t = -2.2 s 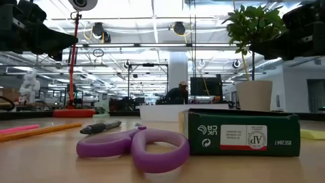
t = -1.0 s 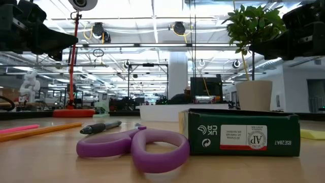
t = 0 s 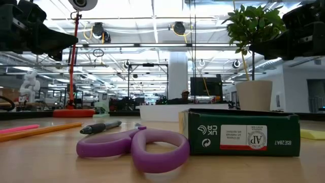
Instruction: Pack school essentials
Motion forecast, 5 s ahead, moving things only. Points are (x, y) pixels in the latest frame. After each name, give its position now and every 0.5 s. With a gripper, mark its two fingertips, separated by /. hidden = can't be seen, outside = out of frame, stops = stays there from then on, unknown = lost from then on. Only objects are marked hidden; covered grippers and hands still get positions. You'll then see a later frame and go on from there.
robot's left gripper: (77, 39)/(76, 38) (77, 39)/(76, 38) (77, 39)/(76, 38) (77, 39)/(76, 38) (77, 39)/(76, 38) (76, 22)/(75, 21) outside outside outside outside outside
robot's right gripper: (252, 53)/(252, 53) (252, 53)/(252, 53) (252, 53)/(252, 53) (252, 53)/(252, 53) (252, 53)/(252, 53) (252, 53)/(252, 53) (252, 53)/(252, 53) (252, 53)/(252, 53) (252, 53)/(252, 53) (252, 31)/(252, 31) outside

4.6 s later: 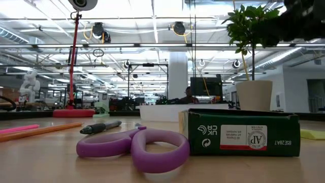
pink pencil: (14, 130) (14, 130) (14, 130) (14, 130) (14, 130) (14, 130) (14, 130) (16, 129) (17, 129) (17, 129) (24, 119)
robot's left gripper: outside outside outside (89, 6)/(89, 2) (47, 40)/(54, 31) (6, 93)/(24, 95) (8, 112)/(23, 116) outside/(15, 140) (2, 137)/(17, 141) (7, 138)/(18, 140) (16, 136)/(18, 137)
robot's right gripper: (252, 23)/(252, 23) outside outside (234, 6)/(234, 6) (235, 3)/(235, 3) (231, 3)/(231, 3) (221, 7)/(221, 7) (217, 6)/(217, 6) stops

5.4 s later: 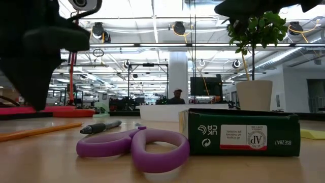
pink pencil: (30, 110) (67, 122) (92, 126) (89, 127) (89, 127) (88, 119) (95, 100) (117, 79) (136, 63) (138, 62) (140, 60)
robot's left gripper: (38, 108)/(39, 108) (85, 69)/(85, 69) (93, 67)/(78, 55) (70, 114)/(40, 123) (65, 131)/(42, 142) (60, 140)/(51, 145) (68, 91)/(64, 91) (107, 60)/(106, 60) (126, 69)/(126, 70) (128, 68)/(127, 68) (131, 66)/(130, 67)
robot's right gripper: (216, 10)/(216, 10) (203, 35)/(203, 36) (207, 34)/(205, 38) (206, 32)/(204, 36) (207, 32)/(204, 36) (207, 32)/(204, 36) (206, 31)/(203, 35) (203, 13)/(201, 19) (181, 37)/(181, 41) (168, 51)/(169, 54) (166, 58)/(167, 60)

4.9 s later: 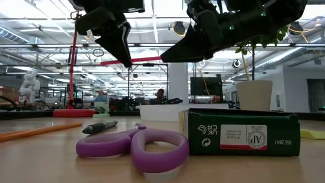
pink pencil: (140, 60) (140, 60) (140, 60) (145, 66) (162, 71) (174, 81) (178, 90) (176, 93) (176, 99) (174, 106) (170, 119)
robot's left gripper: (131, 66)/(130, 67) (131, 67)/(130, 67) (131, 67)/(130, 67) (131, 64)/(130, 65) (122, 65)/(121, 69) (121, 66)/(120, 69) (124, 65)/(123, 68) (127, 64)/(128, 67) stops
robot's right gripper: (166, 59)/(167, 61) (167, 60)/(167, 60) (167, 60)/(167, 61) (171, 64)/(171, 64) (188, 64)/(188, 64) (195, 70)/(195, 70) (197, 80)/(198, 80) (195, 86)/(195, 86) (195, 93)/(196, 93) (194, 91)/(195, 91) (191, 83)/(193, 84)

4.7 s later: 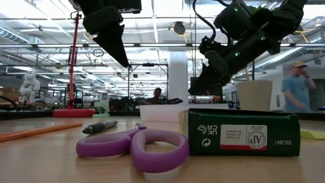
orange pencil: (37, 132) (37, 132) (37, 132) (37, 132) (37, 132) (37, 132) (35, 131) (41, 132) (48, 133) (59, 122) (83, 81)
robot's left gripper: (127, 64)/(128, 67) (121, 65)/(125, 65) (74, 76)/(64, 74) (68, 85)/(25, 93) (72, 124)/(32, 131) (69, 129)/(31, 134) (59, 131)/(38, 134) (54, 132)/(48, 133) (51, 133)/(45, 133) (54, 126)/(51, 127) (69, 89)/(66, 90)
robot's right gripper: (192, 90)/(194, 90) (193, 71)/(194, 74) (200, 59)/(199, 62) (200, 59)/(199, 61) (204, 64)/(201, 66) stops

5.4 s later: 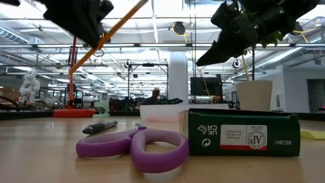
orange pencil: (108, 36) (127, 11) hidden hidden hidden hidden hidden hidden hidden hidden (187, 11)
robot's left gripper: (102, 47)/(100, 47) (135, 3)/(134, 3) outside outside outside outside outside outside outside outside (141, 2)/outside
robot's right gripper: (201, 60)/(199, 63) (197, 53)/(196, 56) (202, 22)/(198, 29) outside outside outside outside outside outside (198, 28)/(198, 29) (202, 50)/(202, 51)

